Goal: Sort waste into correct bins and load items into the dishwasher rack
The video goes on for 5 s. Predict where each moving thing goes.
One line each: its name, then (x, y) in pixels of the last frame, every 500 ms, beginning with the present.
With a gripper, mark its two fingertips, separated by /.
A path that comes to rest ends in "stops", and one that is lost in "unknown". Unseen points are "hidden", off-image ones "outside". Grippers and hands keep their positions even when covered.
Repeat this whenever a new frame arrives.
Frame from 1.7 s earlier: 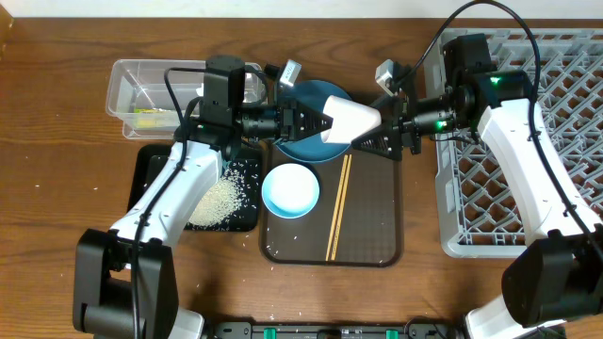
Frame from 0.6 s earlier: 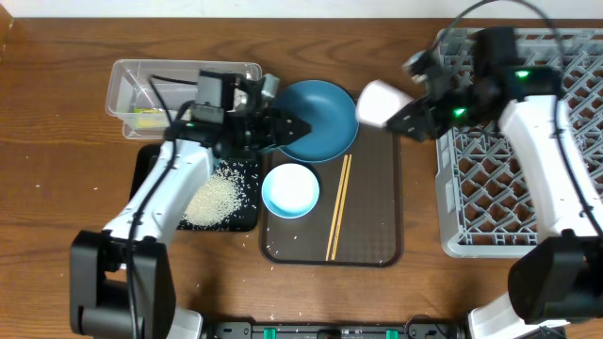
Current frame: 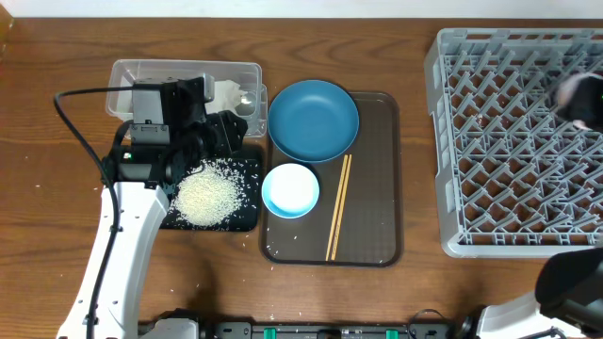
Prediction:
white cup: (579, 96) hidden (599, 170) (597, 169) (594, 169) (594, 169) (594, 169) (594, 169) hidden (594, 169) (594, 169)
dark blue plate: (313, 121) (313, 121) (313, 121) (313, 121) (313, 121) (313, 121) (325, 111) (387, 63) (481, 27) hidden hidden
robot's left gripper: (227, 128)/(245, 125) (224, 128)/(242, 125) (224, 129)/(242, 125) (223, 129)/(242, 125) (206, 153)/(230, 147) stops
robot's right gripper: (573, 109)/outside outside (596, 158)/outside (601, 128)/outside (502, 70)/(536, 83) (359, 84)/(392, 76) (354, 122)/(359, 121) (384, 86)/(384, 86) outside outside outside

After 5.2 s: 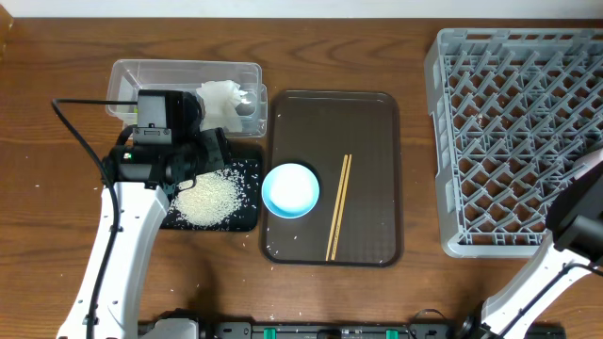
small light blue bowl: (290, 190) (290, 190) (290, 190) (290, 190) (290, 190) (290, 190) (290, 190) (290, 190) (294, 184) (351, 117) (457, 42)
robot's left gripper: (204, 153)/(229, 147) (204, 153)/(229, 147) (204, 153)/(229, 147) (204, 153)/(229, 147) (204, 153)/(229, 147) (204, 158)/(229, 152) (193, 176)/(219, 169) stops
robot's right gripper: outside outside outside outside (596, 35)/outside (470, 60)/(513, 55) (354, 112)/(384, 99) (311, 163)/(330, 154) (316, 173)/(317, 173) (349, 136)/(349, 136) (548, 21)/(548, 21)

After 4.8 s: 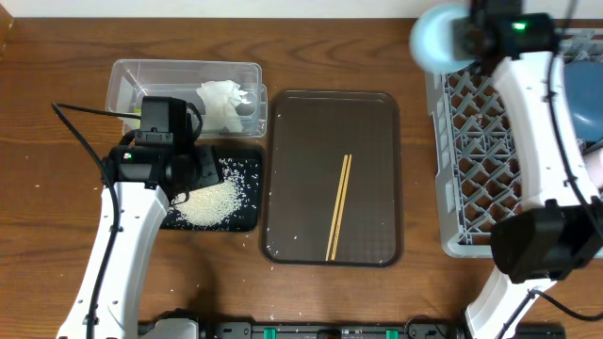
small light blue bowl: (444, 39) (484, 50) (525, 61) (549, 71) (524, 82) (511, 90) stops
robot's right gripper: (484, 35)/(484, 35) (601, 32)/(601, 32) (580, 66)/(580, 66) (558, 75)/(558, 75) (511, 87)/(538, 86) (443, 75)/(485, 80) (343, 167)/(377, 166) (339, 197)/(371, 196) (343, 197)/(375, 197) (341, 187)/(373, 188) (346, 194)/(378, 196)

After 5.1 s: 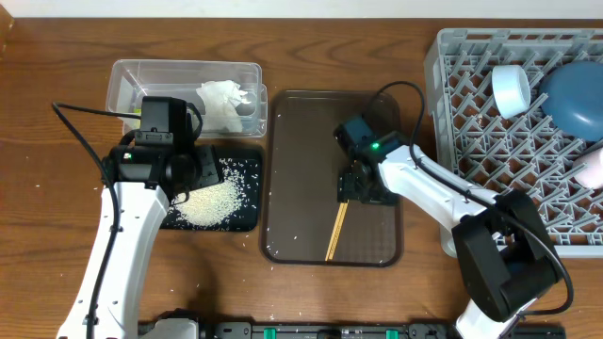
wooden chopstick: (344, 208) (351, 210) (359, 209) (380, 199) (425, 172) (470, 144) (461, 153) (458, 157) stops
wooden chopstick: (340, 209) (340, 209) (340, 209) (340, 209) (340, 209) (340, 209) (340, 209) (340, 209) (340, 209) (352, 210) (359, 197)
robot's right gripper: (347, 195)/(379, 198) (349, 199)/(379, 202) (365, 200)/(367, 200) (377, 175)/(377, 175) (449, 118)/(449, 118) (467, 130)/(467, 130) (454, 136)/(475, 135) (383, 120)/(410, 115) (339, 191)/(363, 189) (355, 196)/(366, 196) (361, 190)/(361, 190)

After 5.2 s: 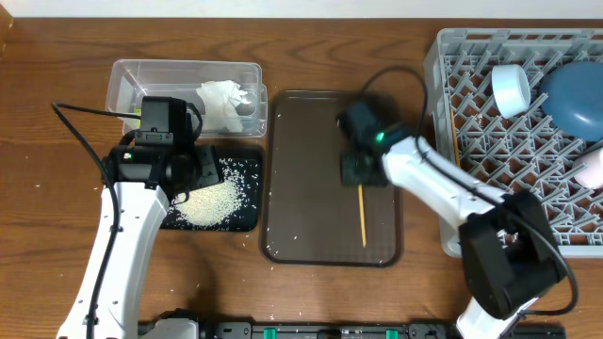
wooden chopstick: (360, 190) (437, 126) (467, 142) (462, 157) stops
robot's left gripper: (189, 175)/(216, 168) (189, 175)/(216, 168) (189, 175)/(216, 168) (185, 176)/(220, 167) (177, 182)/(218, 174) (160, 184)/(207, 179) (152, 203)/(206, 199) stops
robot's right gripper: (361, 170)/(361, 170) (444, 111)/(444, 111) (465, 126)/(465, 126) (457, 122)/(472, 122) (457, 99)/(504, 105) (474, 123)/(523, 134) (470, 168)/(521, 178) (464, 185)/(513, 196) (451, 173)/(504, 171) (449, 186)/(507, 178) (443, 194)/(496, 189)

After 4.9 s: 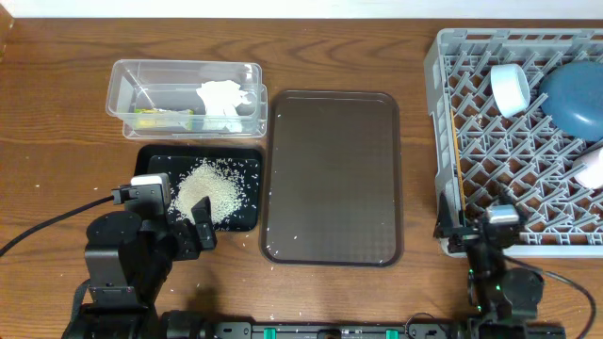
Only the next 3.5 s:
robot's left gripper: (153, 205)/(207, 201) (153, 205)/(207, 201) (153, 205)/(207, 201) (155, 206)/(208, 203) (165, 191)/(214, 189) stops

